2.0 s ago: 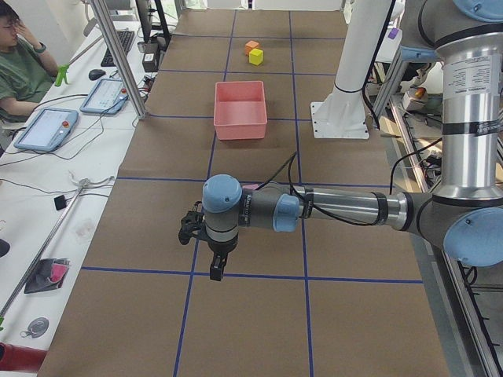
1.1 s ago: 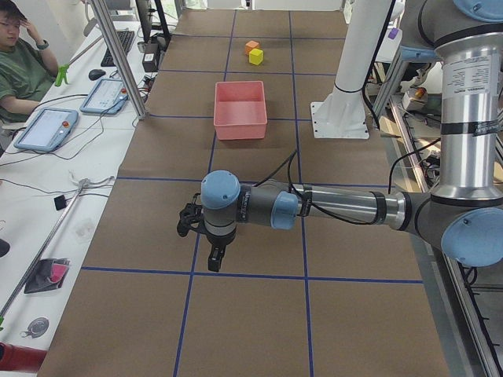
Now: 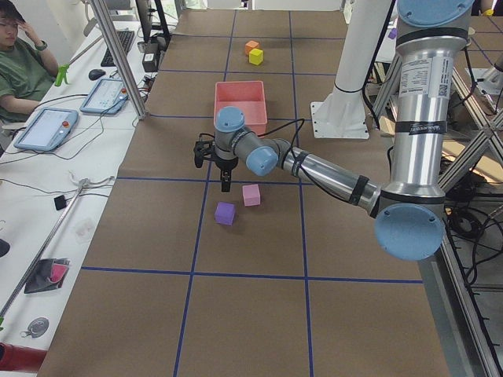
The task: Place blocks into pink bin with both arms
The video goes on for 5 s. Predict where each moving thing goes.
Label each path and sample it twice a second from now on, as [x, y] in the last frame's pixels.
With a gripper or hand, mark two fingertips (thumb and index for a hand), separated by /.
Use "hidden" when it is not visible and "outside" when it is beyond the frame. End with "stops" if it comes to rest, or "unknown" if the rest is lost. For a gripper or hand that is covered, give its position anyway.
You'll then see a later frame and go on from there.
pink cube: [251, 195] [251, 195] [251, 195] [252, 195] [252, 194] [252, 190] [250, 183] [248, 176] [243, 154] [239, 137] [236, 127]
human hand with wristwatch: [20, 28]/[15, 20] [21, 28]/[15, 20] [20, 29]/[14, 20] [17, 30]/[11, 22] [12, 34]/[7, 26] [9, 38]/[3, 30] [7, 43]/[2, 34] [5, 47]/[0, 39] [7, 47]/[2, 39] stops
robot's left gripper: [225, 191]/[225, 170] [244, 193]/[242, 175] [252, 197]/[250, 180] [255, 203]/[252, 186] [254, 200]/[253, 189] [258, 192]/[257, 182] [256, 186]/[254, 176] [252, 179]/[249, 169] [245, 153]/[243, 144] [243, 140]/[240, 130] [241, 130]/[237, 120]
robot's right gripper: [246, 8]/[244, 3] [246, 9]/[244, 5] [246, 9]/[244, 5] [246, 9]/[244, 5] [245, 8]/[243, 4] [243, 8]/[241, 4] [242, 19]/[242, 15] [248, 32]/[254, 28] [254, 47]/[261, 42] [256, 54]/[262, 48] [255, 57]/[260, 51]

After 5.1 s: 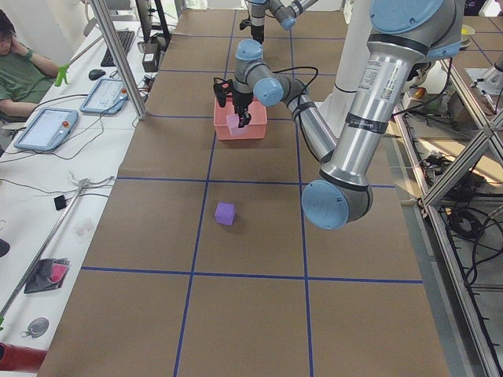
pink cube: [236, 125] [239, 117] [242, 109] [244, 101] [246, 105] [248, 108] stops
yellow cube: hidden hidden hidden hidden hidden [233, 43] [233, 52] [233, 62] [233, 71] [233, 76] [234, 78]
robot's left gripper: [241, 127]/[237, 118] [245, 113]/[241, 105] [250, 102]/[245, 94] [250, 96]/[243, 84] [249, 92]/[241, 78] [242, 108]/[239, 94] [227, 143]/[231, 129] [217, 179]/[224, 163] [212, 200]/[220, 183] [215, 211]/[222, 194] [215, 218]/[220, 200]
robot's right gripper: [254, 58]/[260, 51] [253, 59]/[259, 52] [253, 59]/[259, 53] [254, 58]/[258, 54] [245, 51]/[250, 48] [233, 45]/[237, 42] [229, 46]/[230, 43] [233, 63]/[231, 58] [233, 75]/[231, 69] [234, 80]/[231, 74] [235, 82]/[232, 76]

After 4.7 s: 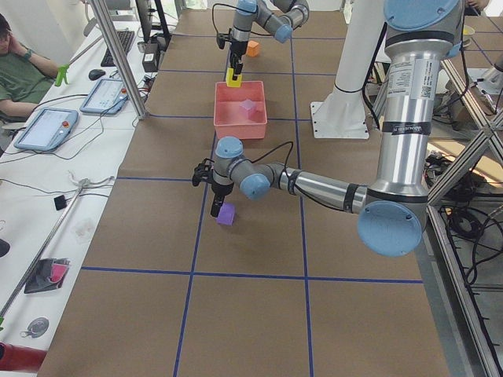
purple cube: [225, 214] [225, 214] [225, 214] [225, 214] [225, 214] [225, 213] [228, 204] [225, 164] [223, 125] [231, 108] [240, 93]
yellow cube: [233, 78] [234, 78] [235, 81] [236, 84] [232, 92] [229, 99] [234, 101] stops
robot's left gripper: [215, 216]/[222, 198] [215, 218]/[220, 200] [215, 219]/[220, 201] [217, 220]/[220, 201] [220, 220]/[222, 201] [224, 219]/[227, 201] [227, 213]/[229, 200] [223, 188]/[223, 175] [222, 131]/[221, 120] [239, 102]/[236, 93] [244, 95]/[240, 86]
robot's right gripper: [234, 81]/[232, 75] [235, 82]/[232, 76] [235, 84]/[232, 78] [237, 87]/[234, 81] [238, 89]/[236, 82] [240, 88]/[237, 79] [234, 77]/[231, 69] [223, 51]/[221, 42] [230, 40]/[223, 31] [241, 41]/[233, 33] [244, 43]/[235, 36]

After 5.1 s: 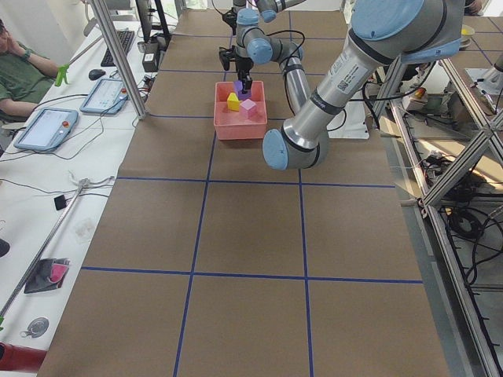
purple cube: [242, 90] [244, 91] [246, 93] [247, 94] [248, 96] [251, 108] [255, 125] [255, 125] [255, 125] hidden [255, 125]
orange cube: hidden hidden hidden hidden hidden hidden hidden hidden [241, 53] [244, 77] [243, 92]
robot's left gripper: [244, 94]/[240, 85] [246, 95]/[242, 86] [248, 96]/[245, 88] [248, 97]/[245, 88] [250, 98]/[246, 89] [252, 101]/[247, 88] [251, 98]/[246, 85] [240, 118]/[240, 104] [225, 153]/[231, 138] [217, 180]/[227, 164] [217, 196]/[227, 179]
robot's right gripper: [245, 43]/[236, 36] [251, 45]/[242, 40] [253, 45]/[245, 40] [255, 48]/[247, 43] [257, 50]/[249, 45] [256, 50]/[250, 47] [251, 45]/[246, 41] [241, 38]/[237, 34] [245, 57]/[242, 53] [246, 84]/[246, 79] [243, 98]/[243, 92]

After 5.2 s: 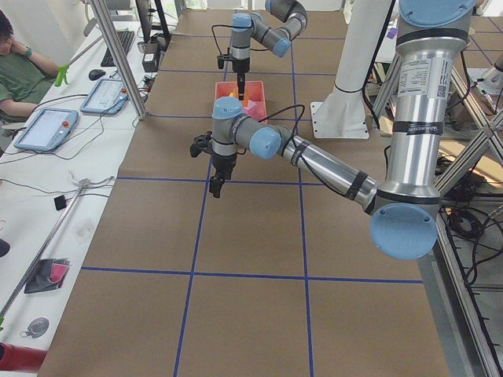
orange cube: [240, 97] [239, 105] [237, 114] [236, 120] stops
robot's left gripper: [217, 197]/[227, 181] [216, 201]/[226, 184] [217, 209]/[226, 192] [215, 222]/[227, 204] [220, 262]/[233, 238] [240, 284]/[248, 256] [241, 280]/[246, 252] stops
robot's right gripper: [241, 101]/[241, 95] [243, 90]/[241, 82] [235, 66]/[233, 59] [239, 35]/[237, 28] [249, 16]/[248, 10] [256, 9]/[254, 4] [259, 6]/[258, 0] [258, 2]/outside [255, 4]/outside stops

